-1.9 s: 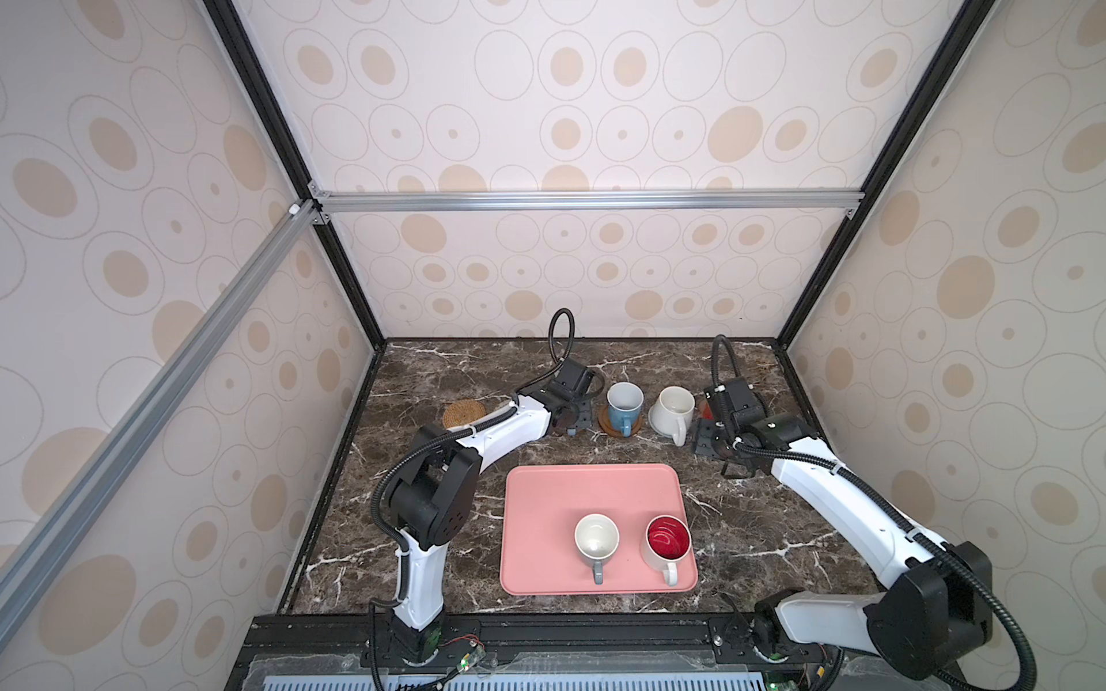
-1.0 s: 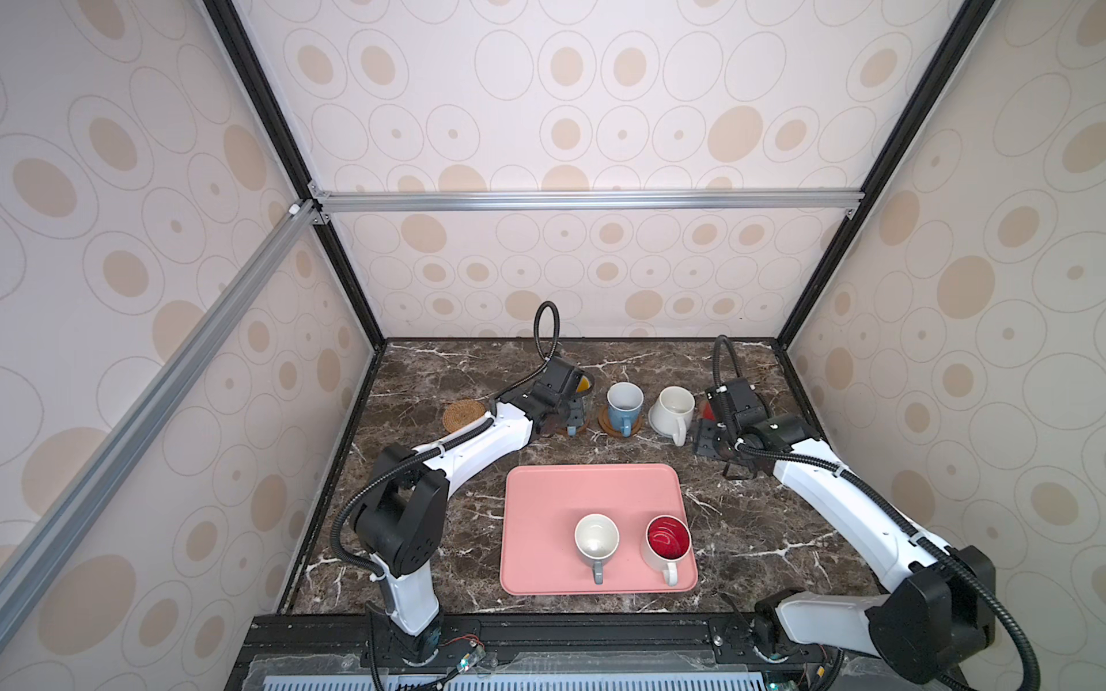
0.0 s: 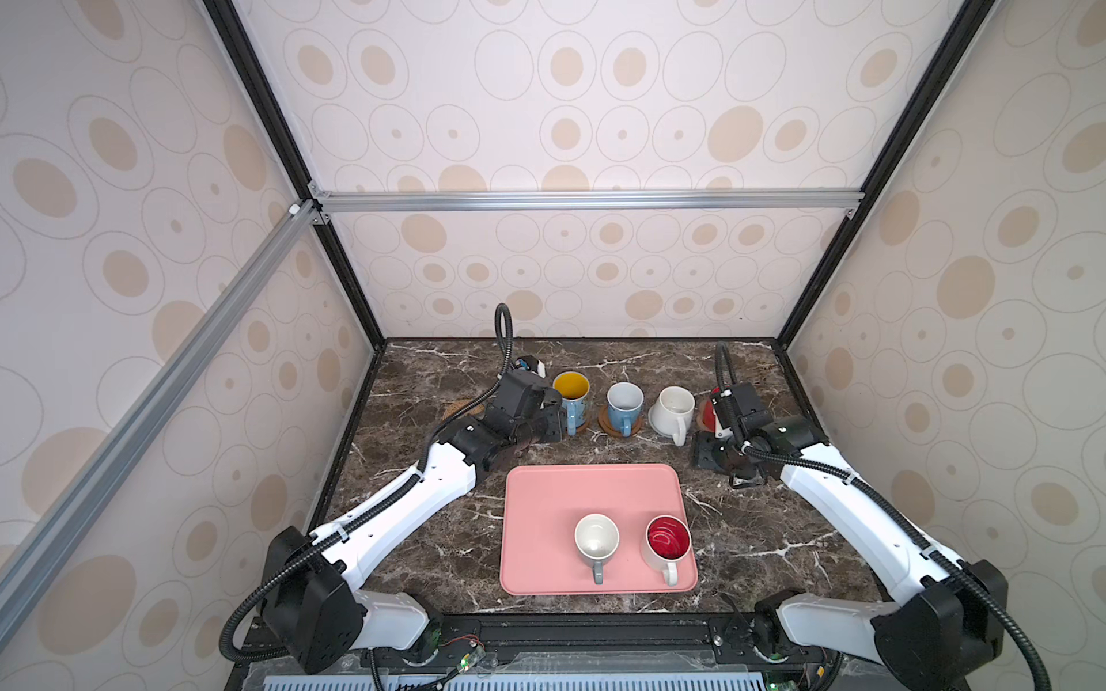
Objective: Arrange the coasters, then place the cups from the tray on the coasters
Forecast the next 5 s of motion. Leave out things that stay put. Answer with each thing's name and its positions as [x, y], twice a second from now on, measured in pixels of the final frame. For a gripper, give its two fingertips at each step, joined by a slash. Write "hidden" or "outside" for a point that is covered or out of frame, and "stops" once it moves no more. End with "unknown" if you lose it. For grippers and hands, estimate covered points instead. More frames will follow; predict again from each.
left gripper: [534, 415]/[558, 423] [550, 445]/[574, 456] [563, 471]/[586, 485] [575, 496]/[595, 512] [580, 520]/[599, 539] [583, 537]/[602, 556] [585, 547]/[604, 565] [587, 550]/[606, 566] stops

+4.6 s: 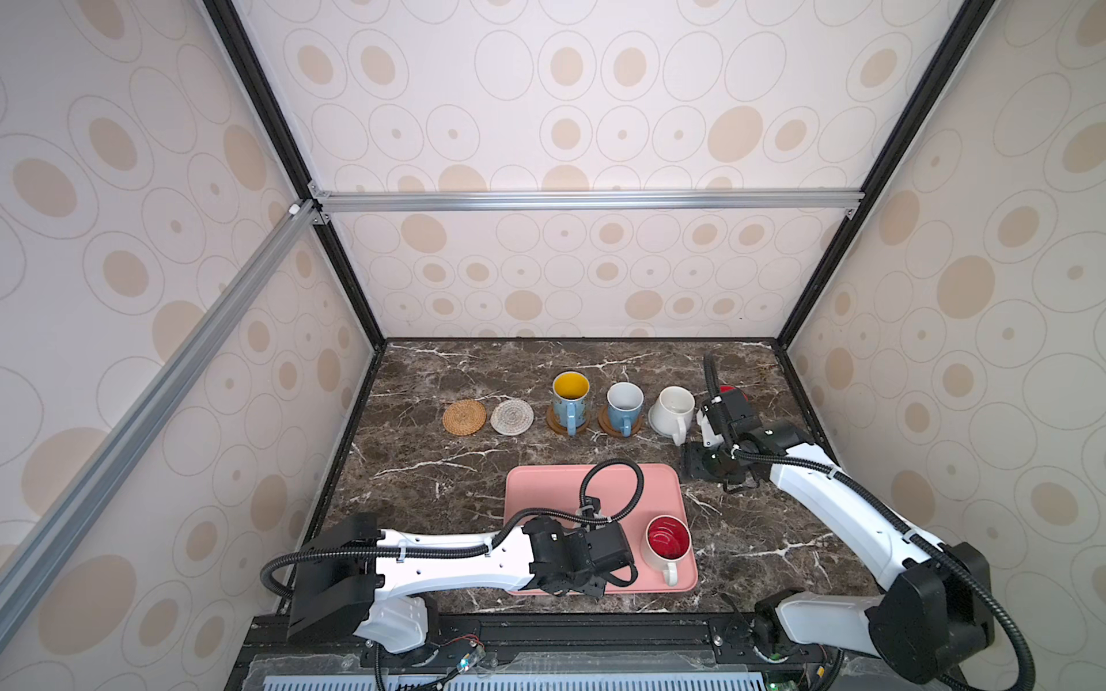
gray mug with white interior: hidden hidden [596, 542] [589, 537] [571, 522] [542, 494] [521, 464] [513, 438] [509, 414] [505, 400] [505, 397]
left gripper: [591, 555]/[603, 563] [592, 555]/[602, 562] [593, 556]/[601, 562] [586, 551]/[594, 556] [568, 538]/[576, 543] [539, 512]/[548, 517] [518, 483]/[527, 488] [508, 455]/[516, 460] [502, 428]/[511, 432] [500, 412]/[508, 416] [499, 408]/[508, 411]
right gripper: [688, 444]/[719, 442] [689, 446]/[720, 444] [689, 447]/[721, 445] [689, 447]/[721, 446] [690, 448]/[721, 447] [692, 449]/[723, 447] [695, 450]/[726, 448] [697, 452]/[728, 451] [699, 455]/[730, 453] [704, 459]/[735, 457] [706, 461]/[738, 459]

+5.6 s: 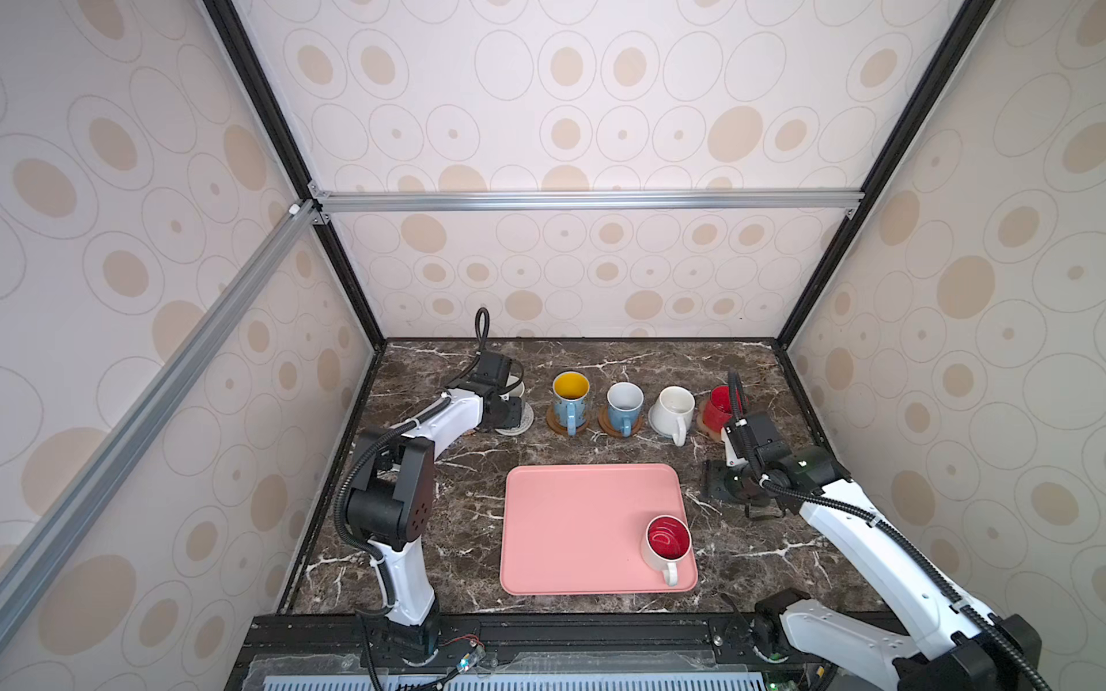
left gripper: [501, 409]/[510, 413] [501, 409]/[510, 413] [499, 409]/[512, 413] [494, 405]/[513, 410] [491, 404]/[513, 409] [489, 401]/[512, 407] [504, 406]/[528, 413] [545, 445]/[570, 456] [609, 503]/[629, 520] [645, 534]/[662, 555] [659, 546]/[674, 566]

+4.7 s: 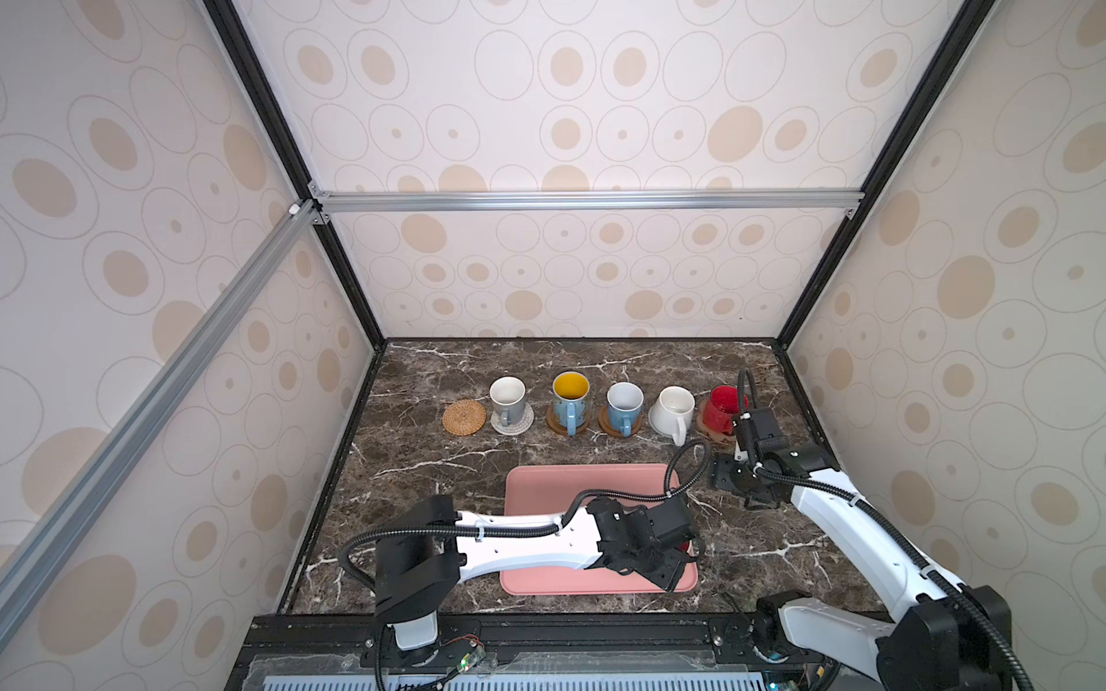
left gripper: [657, 544]/[672, 565] [660, 547]/[674, 567] [662, 550]/[676, 568] [662, 551]/[676, 568] [662, 553]/[676, 568] [662, 553]/[675, 568] [663, 556]/[673, 566] [665, 558]/[672, 565] [663, 557]/[670, 564] [646, 548]/[653, 555] [601, 532]/[609, 538]

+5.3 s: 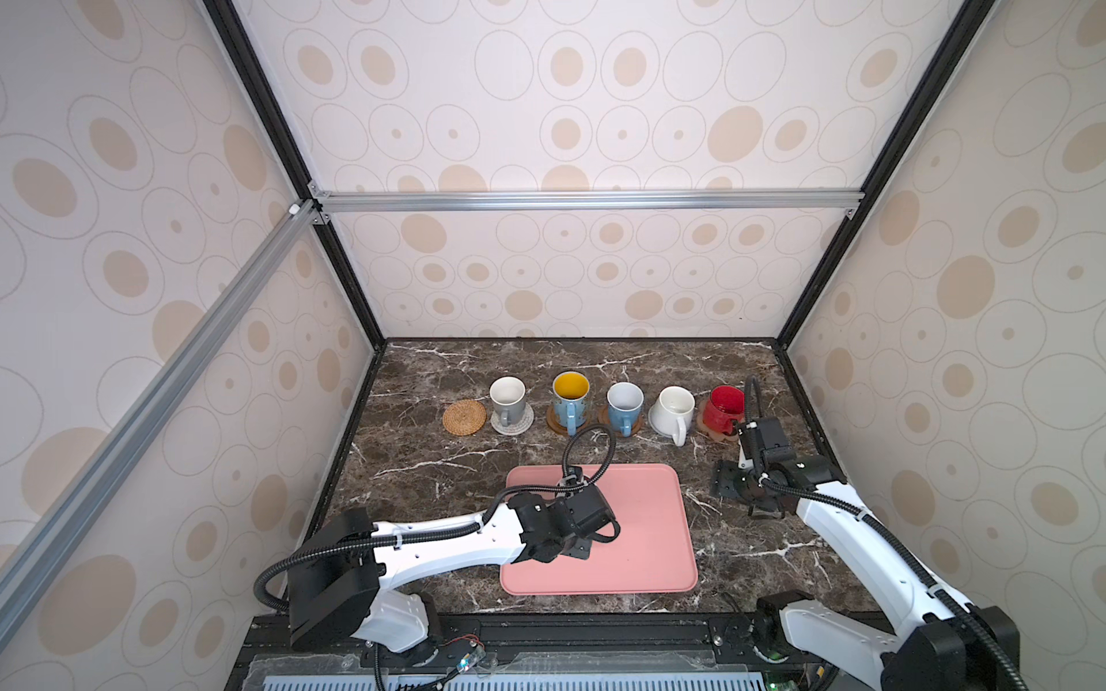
white mug with red interior: [574, 504] [525, 482] [486, 456] [461, 427] [456, 409] stops
left gripper: [572, 522]/[581, 527] [524, 499]/[532, 504] [484, 473]/[493, 477] [456, 444]/[465, 447] [451, 425]/[460, 428] [450, 420]/[459, 422] stops

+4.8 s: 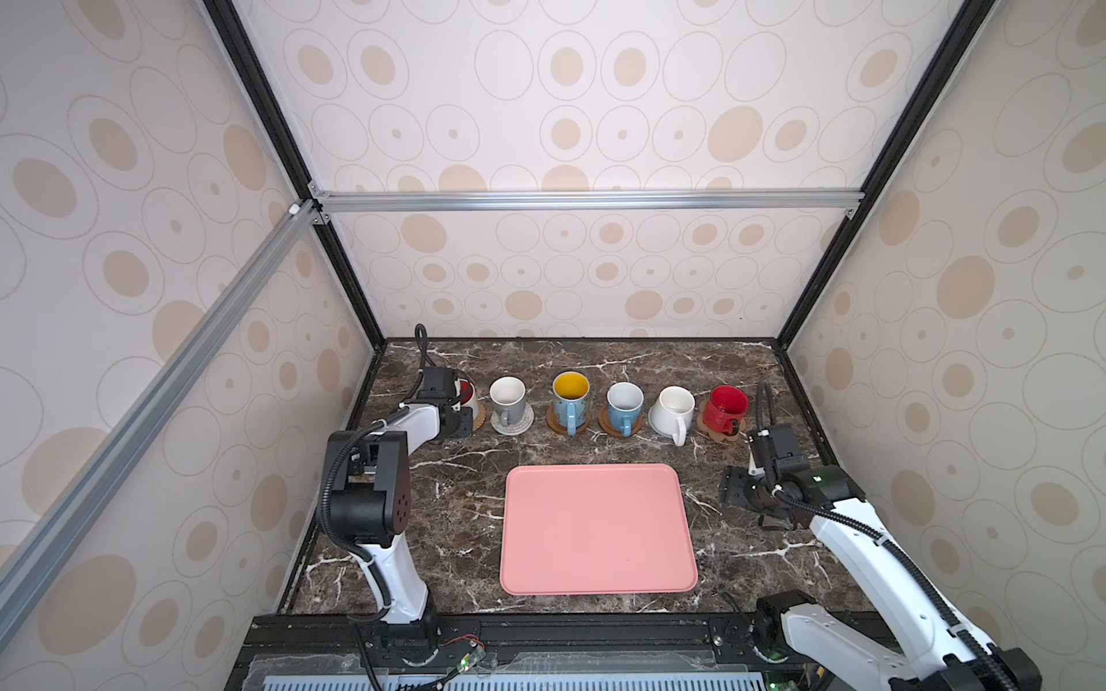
left gripper: [444, 416]/[463, 420] [440, 419]/[462, 423] [435, 422]/[462, 426] [427, 441]/[456, 442] [419, 457]/[449, 455] [418, 442]/[451, 441] [421, 447]/[453, 445] [423, 452]/[456, 450] [425, 445]/[458, 443] [427, 435]/[460, 433] [429, 428]/[461, 427]
right gripper: [728, 466]/[759, 466] [727, 466]/[758, 466] [726, 465]/[757, 465] [727, 466]/[759, 466] [727, 468]/[759, 467] [719, 453]/[752, 453] [715, 443]/[747, 445] [711, 433]/[742, 438] [707, 434]/[739, 438] stops

